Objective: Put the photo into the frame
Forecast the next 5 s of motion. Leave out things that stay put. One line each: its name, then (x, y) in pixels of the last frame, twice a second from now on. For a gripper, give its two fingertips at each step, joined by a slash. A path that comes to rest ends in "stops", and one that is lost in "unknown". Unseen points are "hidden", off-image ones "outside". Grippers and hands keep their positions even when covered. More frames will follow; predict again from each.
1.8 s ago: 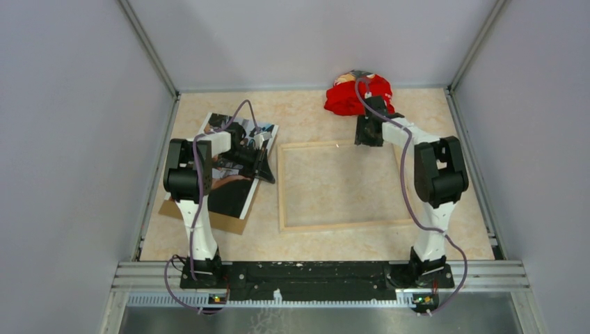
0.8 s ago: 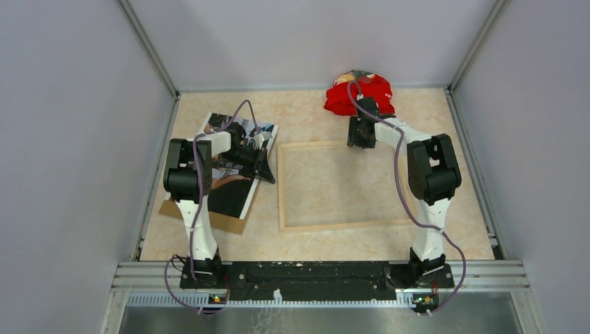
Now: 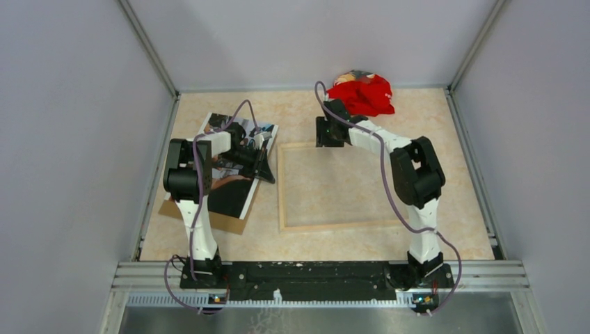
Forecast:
wooden picture frame: (342, 183) (342, 183) (342, 183) (342, 183) (342, 183) (342, 183) (342, 183) (342, 183) (342, 183) (325, 181) (330, 191)
printed photo with white back: (225, 163) (225, 163) (225, 163) (225, 163) (225, 163) (225, 163) (225, 163) (225, 163) (225, 163) (216, 158) (213, 156)
brown backing board: (218, 174) (218, 174) (218, 174) (218, 174) (218, 174) (218, 174) (218, 174) (218, 174) (218, 174) (208, 168) (204, 166)
robot's left gripper: (274, 181)/(275, 181) (274, 181)/(275, 181) (274, 181)/(275, 181) (275, 181)/(275, 180) (276, 181)/(276, 181) (275, 181)/(276, 181) (268, 178)/(269, 179) (261, 181)/(263, 182) (259, 178)/(260, 179) stops
robot's right gripper: (317, 146)/(328, 145) (316, 151)/(326, 151) (299, 154)/(310, 153) (291, 155)/(302, 154) (288, 152)/(300, 151) (343, 139)/(359, 140) (321, 140)/(331, 130) (314, 148)/(321, 137) (315, 148)/(320, 141) (330, 138)/(331, 137) (355, 154)/(357, 153)

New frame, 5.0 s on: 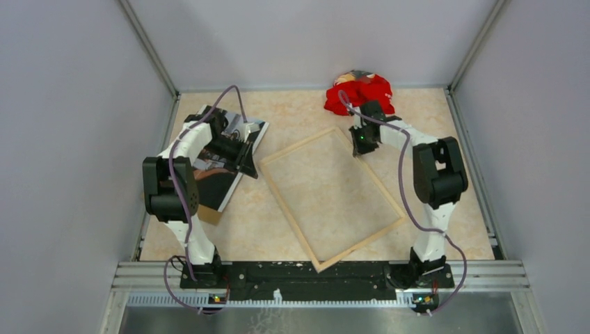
wooden picture frame: (330, 192) (339, 193) (341, 194) (341, 194) (343, 194) (347, 194) (352, 194) stops
printed photo with white back: (213, 156) (213, 156) (213, 156) (213, 156) (215, 160) (220, 171) (224, 180) (223, 180) (221, 179) (227, 175) (235, 173)
brown backing board: (204, 166) (204, 166) (204, 166) (204, 166) (206, 170) (211, 180) (215, 188) (214, 188) (213, 187) (219, 184) (228, 184)
robot's left gripper: (255, 176)/(257, 176) (234, 162)/(236, 163) (183, 145)/(188, 147) (162, 143)/(167, 145) (166, 144)/(170, 145) (182, 152)/(186, 154) (186, 156)/(190, 158) (172, 159)/(177, 160) (173, 162)/(176, 163) (178, 163)/(181, 165) (188, 170)/(192, 172)
robot's right gripper: (357, 155)/(359, 154) (379, 166)/(386, 167) (312, 143)/(327, 144) (253, 179)/(267, 177) (268, 162)/(281, 165) (276, 154)/(290, 157) (276, 167)/(292, 173) (262, 199)/(279, 204) (256, 179)/(270, 188) (264, 148)/(277, 160) (268, 142)/(286, 153)

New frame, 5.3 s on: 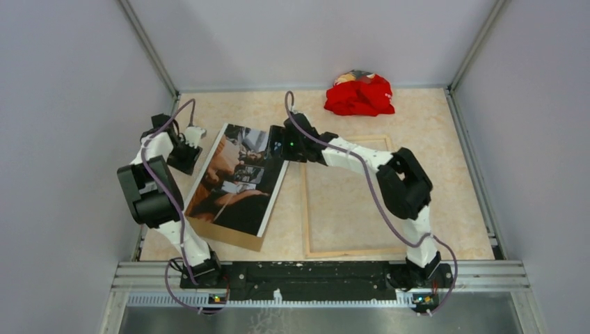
robot's left gripper: (182, 169)/(192, 174) (171, 162)/(192, 170) (193, 170)/(203, 173) (197, 169)/(205, 171) (200, 169)/(205, 171) stops
robot's right gripper: (266, 154)/(288, 157) (251, 187)/(273, 188) (264, 184)/(285, 189) (264, 174)/(283, 180) (262, 173)/(280, 176) (261, 167)/(279, 169) (272, 156)/(290, 161) (270, 152)/(288, 156) (266, 151)/(284, 153) stops

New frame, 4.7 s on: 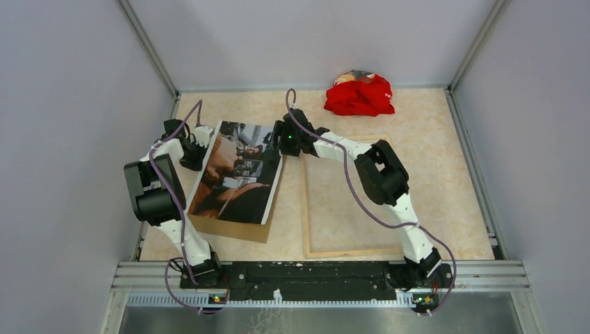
printed photo with white back: (239, 171) (240, 171) (240, 172) (240, 171) (251, 166) (356, 139) (384, 178) (363, 195) (363, 196) (354, 196) (351, 196)
robot's left gripper: (202, 169)/(202, 169) (202, 169)/(202, 169) (202, 169)/(202, 169) (202, 169)/(202, 169) (173, 166)/(195, 170) (171, 156)/(193, 160) (178, 156)/(199, 161) (180, 160)/(200, 164) stops
robot's right gripper: (267, 148)/(281, 152) (271, 148)/(286, 151) (275, 144)/(285, 147) (280, 148)/(280, 149) (280, 131)/(280, 131) (397, 99)/(397, 99) (333, 138)/(334, 138) (318, 169)/(318, 169) (328, 162)/(328, 163) stops

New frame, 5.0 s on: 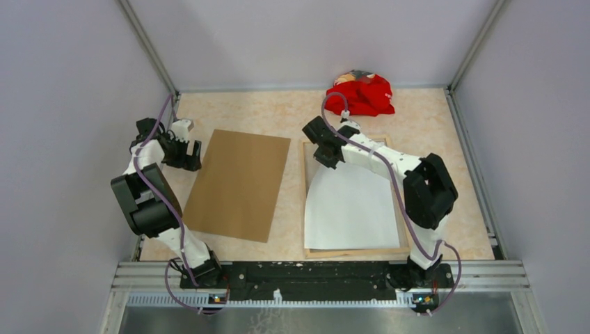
brown backing board: (238, 184) (238, 184) (238, 184) (238, 184) (238, 184) (235, 180) (231, 175) (228, 170) (229, 169) (242, 162) (322, 118)
robot's left gripper: (180, 161)/(200, 166) (180, 161)/(200, 167) (177, 162)/(198, 167) (160, 158)/(182, 161) (188, 175)/(195, 176) (198, 170)/(199, 170) (198, 169)/(198, 169) (195, 167)/(195, 167) (206, 168)/(206, 168) (209, 169)/(209, 169) (206, 148)/(219, 152)
robot's right gripper: (325, 160)/(325, 160) (326, 163)/(327, 163) (307, 155)/(332, 163) (279, 150)/(305, 156) (263, 176)/(286, 182) (259, 173)/(280, 182) (259, 169)/(277, 180) (252, 160)/(265, 171) (232, 145)/(238, 154) (253, 161)/(254, 162) (299, 123)/(299, 123)

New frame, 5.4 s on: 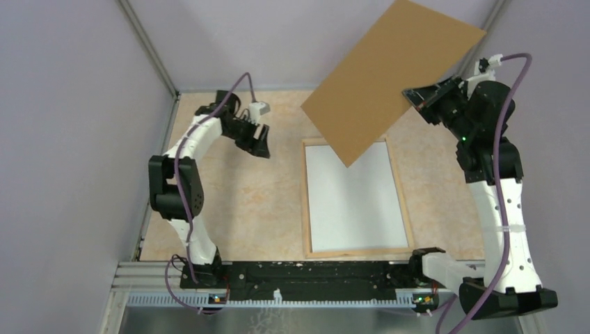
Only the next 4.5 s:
wooden picture frame: (353, 195) (353, 195) (353, 195) (336, 195) (306, 184) (297, 182) (292, 180) stops
printed photo with white back: (355, 195) (355, 195) (355, 195) (336, 195) (306, 184) (297, 182) (292, 180) stops
brown backing board: (391, 79) (398, 108) (400, 113) (398, 114) (389, 115) (375, 117) (360, 117) (345, 107) (324, 103) (320, 104)
robot's left gripper: (257, 150)/(270, 156) (295, 171)/(306, 175) (301, 170)/(308, 174) (296, 165)/(298, 165) (258, 149)/(260, 149) (245, 156)/(250, 156) (238, 137)/(255, 144) (265, 124)/(270, 155) (289, 121)/(289, 141) (287, 127)/(287, 128)
robot's right gripper: (405, 90)/(405, 90) (416, 118)/(417, 118) (418, 119)/(418, 119) (417, 118)/(418, 118) (409, 120)/(409, 121) (398, 119)/(398, 120) (386, 116)/(387, 116) (373, 104)/(373, 104) (356, 105)/(356, 105) (350, 108)/(350, 108)

